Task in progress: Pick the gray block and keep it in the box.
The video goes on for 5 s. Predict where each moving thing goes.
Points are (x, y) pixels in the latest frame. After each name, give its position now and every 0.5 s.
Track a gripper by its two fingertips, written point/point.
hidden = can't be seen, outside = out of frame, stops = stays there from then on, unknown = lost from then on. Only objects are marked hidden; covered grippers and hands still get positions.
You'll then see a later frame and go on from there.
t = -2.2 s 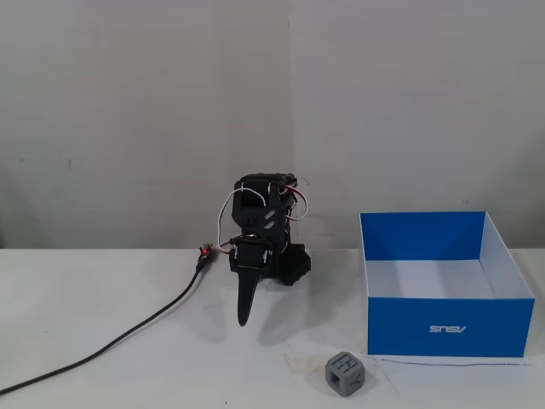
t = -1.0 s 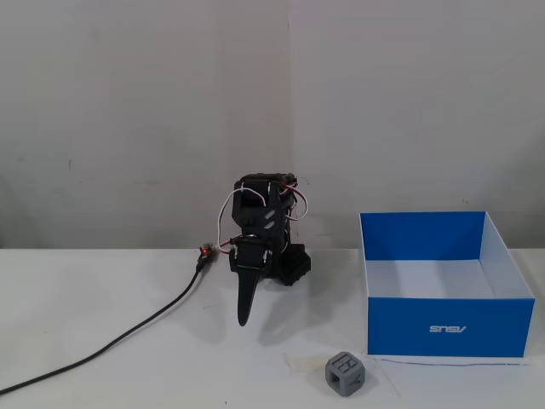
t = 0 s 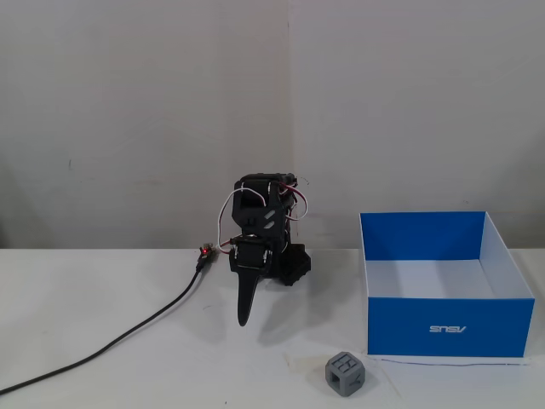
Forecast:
gray block: (345, 374) (345, 374) (345, 374) (345, 374) (345, 374) (345, 374) (345, 374) (345, 374) (345, 374) (344, 371) (358, 347)
gripper: (247, 326)/(247, 326) (250, 327)/(250, 327) (270, 322)/(270, 322) (281, 301)/(281, 301) (295, 307)/(295, 307) (310, 328)/(310, 328) (322, 343)/(337, 350) (334, 350)/(358, 364) (334, 364)/(359, 382) (337, 372)/(352, 382) (350, 356)/(365, 366)

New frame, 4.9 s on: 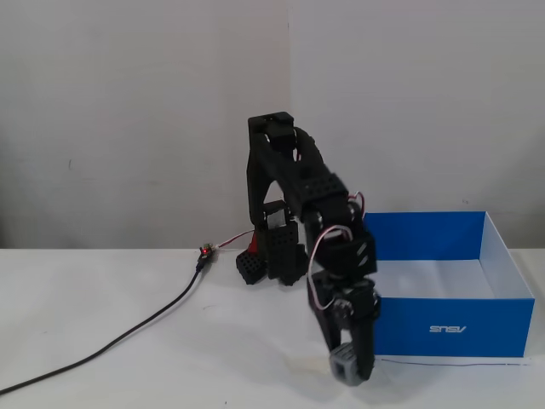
gray block: (349, 364) (396, 280) (433, 213) hidden hidden hidden hidden hidden hidden hidden hidden
gripper: (342, 366)/(357, 376) (394, 277)/(413, 279) (426, 221)/(446, 219) (437, 241)/(466, 240) (412, 240)/(412, 240) (304, 283)/(304, 283) (254, 320)/(254, 320) (256, 331)/(256, 331) (256, 330)/(256, 330) stops

